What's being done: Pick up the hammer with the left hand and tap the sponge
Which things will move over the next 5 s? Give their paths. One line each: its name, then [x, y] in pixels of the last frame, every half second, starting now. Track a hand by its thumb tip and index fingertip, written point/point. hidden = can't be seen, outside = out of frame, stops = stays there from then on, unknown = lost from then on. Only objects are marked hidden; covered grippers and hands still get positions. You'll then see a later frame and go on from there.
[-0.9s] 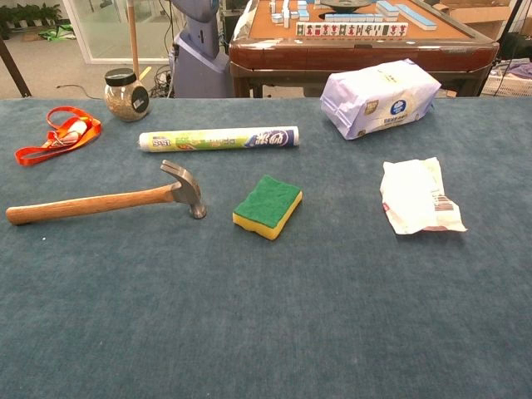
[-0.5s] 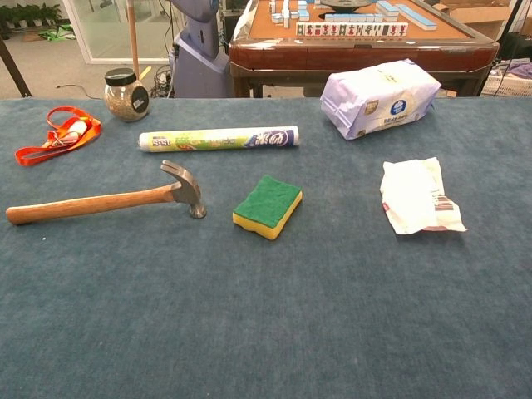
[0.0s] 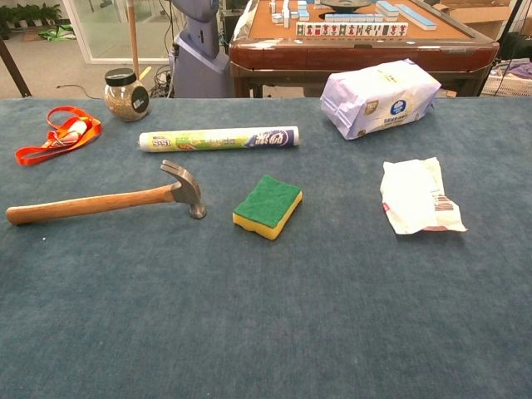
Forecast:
wooden-handled claw hammer: [113, 199] [113, 199] [113, 199] [113, 199] [113, 199] [113, 200] [110, 202] [109, 204] [115, 208] [140, 183] [167, 158]
left robot hand: outside [67, 186]/[93, 150] [96, 199]/[116, 168] [114, 214]/[131, 187] [128, 214]/[136, 189] [132, 207]/[137, 188] [133, 206]/[134, 190] [132, 207]/[133, 191] [147, 205]/[150, 190] [168, 190]/[173, 178] [189, 163]/[198, 151]

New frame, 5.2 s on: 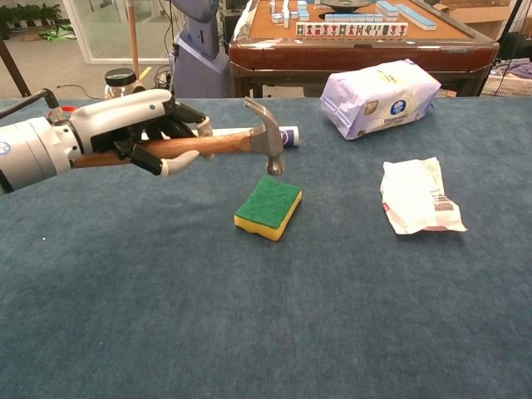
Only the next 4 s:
wooden-handled claw hammer: [178, 148] [182, 156] [184, 164] [179, 164] [179, 157] [161, 163] [130, 175] [111, 184] [108, 225]
left robot hand: [198, 153]/[208, 140] [203, 163]/[213, 149] [207, 173]/[216, 159] [203, 171]/[211, 158] [201, 164]/[210, 150] [185, 169]/[193, 155] [155, 181]/[162, 169] [134, 184]/[162, 136] [59, 172]/[80, 109]

